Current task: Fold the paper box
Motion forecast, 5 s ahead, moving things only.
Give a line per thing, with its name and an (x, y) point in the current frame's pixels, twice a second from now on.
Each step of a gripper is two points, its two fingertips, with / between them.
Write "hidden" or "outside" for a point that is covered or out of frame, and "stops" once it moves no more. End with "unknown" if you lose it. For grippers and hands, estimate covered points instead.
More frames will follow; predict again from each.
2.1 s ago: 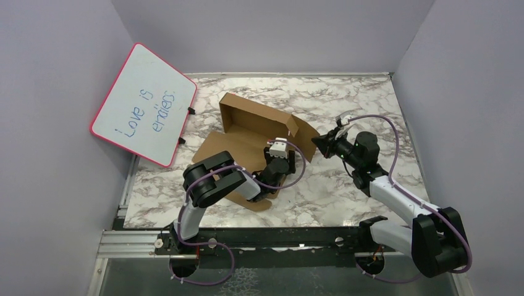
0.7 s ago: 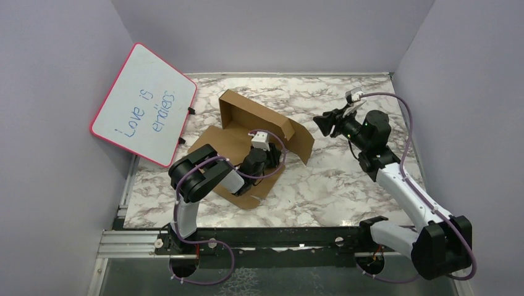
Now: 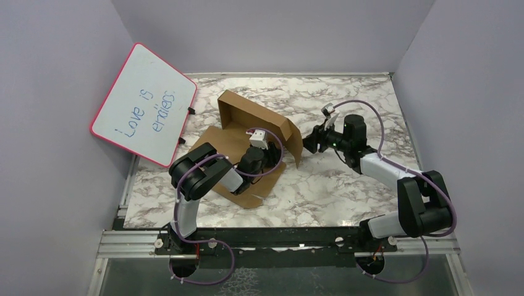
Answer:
brown cardboard box: (244, 146) (239, 147) (237, 148) (234, 149) (232, 151) (231, 151) (228, 150) (228, 151) (230, 154) (232, 160) (234, 160)
robot's left gripper: (272, 149)/(281, 150) (270, 150)/(282, 152) (262, 155)/(277, 157) (257, 164)/(273, 168) (258, 168)/(265, 170) (260, 169)/(264, 170) (250, 169)/(260, 170) (235, 172)/(245, 171) (244, 174)/(252, 174) (252, 176)/(259, 177) (251, 154)/(260, 156)
robot's right gripper: (299, 142)/(305, 137) (289, 144)/(294, 138) (288, 143)/(294, 137) (288, 156)/(294, 150) (277, 161)/(282, 153) (272, 155)/(280, 147) (272, 156)/(280, 148) (267, 154)/(276, 145) (263, 145)/(276, 138) (260, 138)/(272, 131) (253, 140)/(264, 131)

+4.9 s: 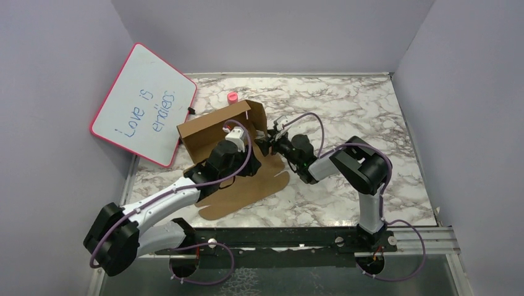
robot's left gripper: (251, 161)/(260, 163) (235, 116)/(249, 118) (219, 98)/(234, 100) (224, 102)/(239, 105) (228, 103)/(242, 106) (228, 103)/(242, 106) (229, 104)/(243, 107) (233, 107)/(246, 109) (238, 111)/(250, 112) (245, 113)/(256, 114) (244, 115)/(256, 115)
robot's right gripper: (255, 139)/(266, 131) (253, 140)/(263, 131) (253, 141)/(263, 132) (252, 142)/(261, 133) (257, 142)/(267, 130) (277, 117)/(287, 105) (263, 125)/(268, 111) (247, 132)/(252, 117) (245, 127)/(249, 118) (255, 127)/(260, 120) (259, 131)/(266, 123)

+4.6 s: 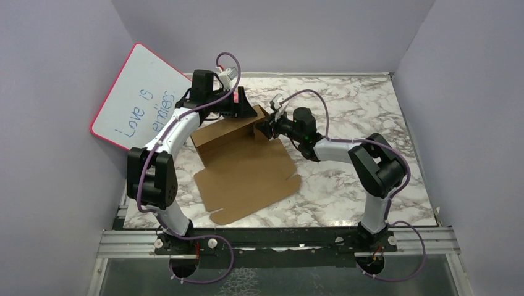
brown cardboard box: (243, 165) (243, 166) (242, 166) (242, 165) (248, 166) (254, 167) (254, 166) (252, 165) (256, 166) (267, 168) (276, 168)
robot's left gripper: (245, 113)/(257, 114) (244, 116)/(256, 116) (244, 117)/(256, 117) (248, 116)/(259, 116) (249, 118)/(260, 116) (250, 120)/(261, 118) (249, 118)/(260, 116) (247, 118)/(259, 116) (247, 119)/(258, 117) (251, 122)/(261, 119) (254, 124)/(264, 121)
robot's right gripper: (257, 124)/(263, 118) (259, 134)/(266, 125) (258, 135)/(263, 128) (259, 129)/(264, 124) (259, 130)/(266, 124) (264, 128)/(268, 125) (269, 126)/(273, 123) (265, 129)/(272, 122) (263, 124)/(268, 117) (265, 119)/(269, 115) (267, 118)/(271, 115)

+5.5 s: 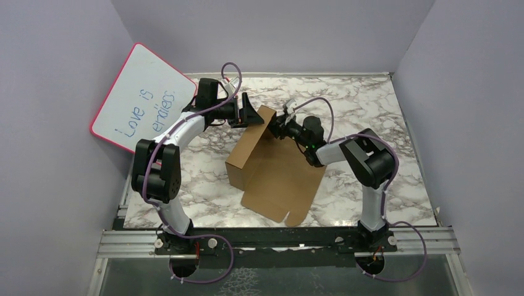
brown cardboard box: (276, 168) (275, 167) (273, 166) (276, 167) (276, 167) (276, 167) (276, 167) (276, 166) (278, 156) (268, 148) (269, 154)
robot's left gripper: (254, 124)/(264, 121) (254, 124)/(264, 120) (256, 121)/(265, 119) (249, 124)/(261, 121) (237, 106)/(256, 107) (253, 119)/(275, 129) (254, 124)/(267, 133) (253, 125)/(257, 128) (234, 123)/(234, 123) (228, 145)/(229, 145) (239, 153)/(242, 153)
robot's right gripper: (264, 124)/(268, 120) (266, 120)/(268, 118) (267, 119)/(269, 118) (270, 127)/(280, 122) (281, 126)/(300, 121) (303, 137)/(323, 136) (311, 137)/(332, 139) (315, 133)/(336, 135) (320, 124)/(343, 125) (318, 105)/(344, 97) (296, 116)/(317, 104)

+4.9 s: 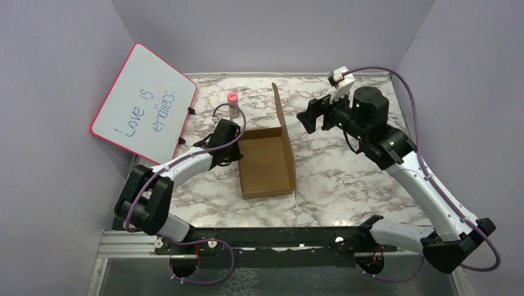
brown cardboard box: (269, 154) (269, 154) (275, 154) (281, 155) (279, 145) (273, 136) stops
robot's left gripper: (238, 155)/(240, 155) (221, 141)/(237, 135) (196, 130)/(217, 127) (190, 134)/(214, 132) (191, 133)/(215, 133) (195, 131)/(218, 133) (198, 121)/(221, 126) (204, 101)/(224, 109) (216, 93)/(231, 104) (222, 100)/(229, 108) (226, 103)/(230, 110)
robot's right gripper: (299, 114)/(320, 103) (282, 116)/(301, 103) (274, 118)/(290, 108) (282, 115)/(283, 114) (272, 108)/(273, 108) (264, 102)/(264, 102) (263, 104)/(266, 87) (299, 105)/(310, 88) (316, 105)/(327, 91) (313, 113)/(319, 102) (314, 109)/(316, 105)

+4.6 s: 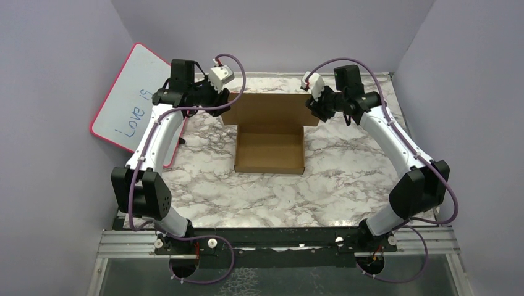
robot's left gripper: (223, 99)/(229, 107) (227, 105)/(230, 110) (231, 108)/(231, 108) (235, 107)/(235, 107) (242, 105)/(242, 105) (231, 101)/(242, 101) (205, 121)/(221, 122) (212, 124)/(226, 128) (220, 120)/(229, 125) (229, 121)/(230, 122) (229, 122)/(229, 122)
robot's right gripper: (313, 113)/(319, 103) (314, 109)/(316, 106) (312, 108)/(312, 108) (311, 107)/(311, 106) (313, 109)/(313, 109) (311, 112)/(319, 112) (310, 120)/(327, 115) (316, 129)/(330, 123) (314, 121)/(325, 116) (312, 123)/(314, 123) (310, 122)/(310, 122)

